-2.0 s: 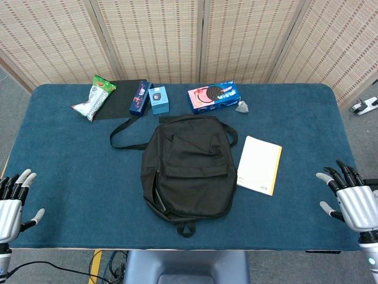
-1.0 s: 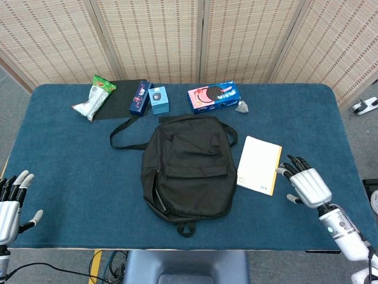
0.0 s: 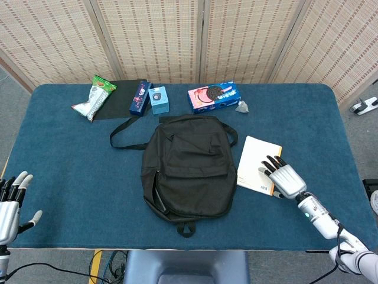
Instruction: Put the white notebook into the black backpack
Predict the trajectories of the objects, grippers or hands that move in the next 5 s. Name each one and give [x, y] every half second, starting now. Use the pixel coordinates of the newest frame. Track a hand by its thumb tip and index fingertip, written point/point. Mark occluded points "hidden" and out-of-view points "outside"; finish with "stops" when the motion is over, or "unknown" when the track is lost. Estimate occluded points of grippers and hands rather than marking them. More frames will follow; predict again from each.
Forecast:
white notebook: [259, 165] [259, 165] [255, 160] [249, 154] [246, 151] [245, 150] [244, 149] [253, 147] [276, 131] [286, 125] [289, 128]
left robot hand: [41, 212]/[32, 176] [41, 213]/[31, 177] [41, 213]/[31, 177] [42, 212]/[33, 177] [42, 212]/[34, 176] [43, 212]/[35, 176] [44, 211]/[36, 175] [54, 201]/[50, 165] [90, 201]/[100, 166] [132, 205]/[151, 177] [154, 204]/[175, 178]
right robot hand: [273, 193]/[259, 169] [271, 192]/[257, 171] [265, 187]/[255, 171] [258, 177]/[251, 168] [254, 173]/[248, 163] [254, 175]/[247, 162] [258, 173]/[252, 160] [270, 162]/[265, 150] [296, 140]/[295, 128] [308, 134]/[308, 122] [310, 134]/[311, 121]

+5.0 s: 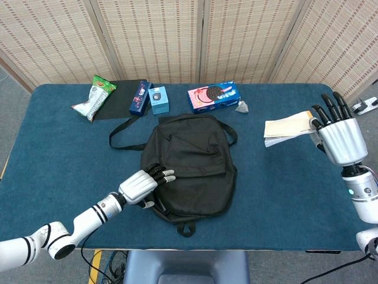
white notebook: [289, 128] [291, 130] [293, 131] [292, 131] [290, 130] [271, 134] [232, 160] [202, 180] [191, 190] [189, 189] [182, 184]
left robot hand: [154, 204]/[175, 178] [167, 206]/[189, 181] [170, 208]/[191, 184] [172, 200]/[185, 184] [172, 187]/[174, 182] [161, 163]/[162, 155] [154, 152]/[156, 145] [155, 147]/[157, 140] [153, 144]/[155, 137] stops
right robot hand: [310, 134]/[311, 121] [312, 135]/[314, 122] [314, 137]/[315, 124] [313, 137]/[314, 124] [311, 136]/[312, 124] [296, 144]/[297, 132] [264, 170]/[262, 160] [235, 185]/[230, 175] [216, 192]/[210, 184] [208, 193]/[201, 184] [203, 191]/[198, 183]

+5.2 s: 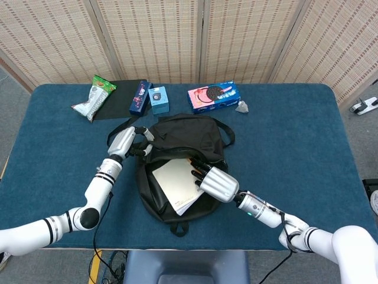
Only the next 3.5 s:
left robot hand: [151, 146]/[153, 140] [151, 147]/[154, 141] [153, 150]/[154, 142] [153, 156]/[156, 147] [152, 171]/[156, 150] [127, 172]/[128, 143] [89, 177]/[85, 149] [52, 194]/[45, 167]
right robot hand: [201, 190]/[196, 183] [198, 181]/[193, 174] [199, 177]/[193, 170] [213, 177]/[200, 164] [252, 175]/[237, 152] [289, 171]/[276, 147] [308, 175]/[300, 157] [322, 185]/[315, 172]

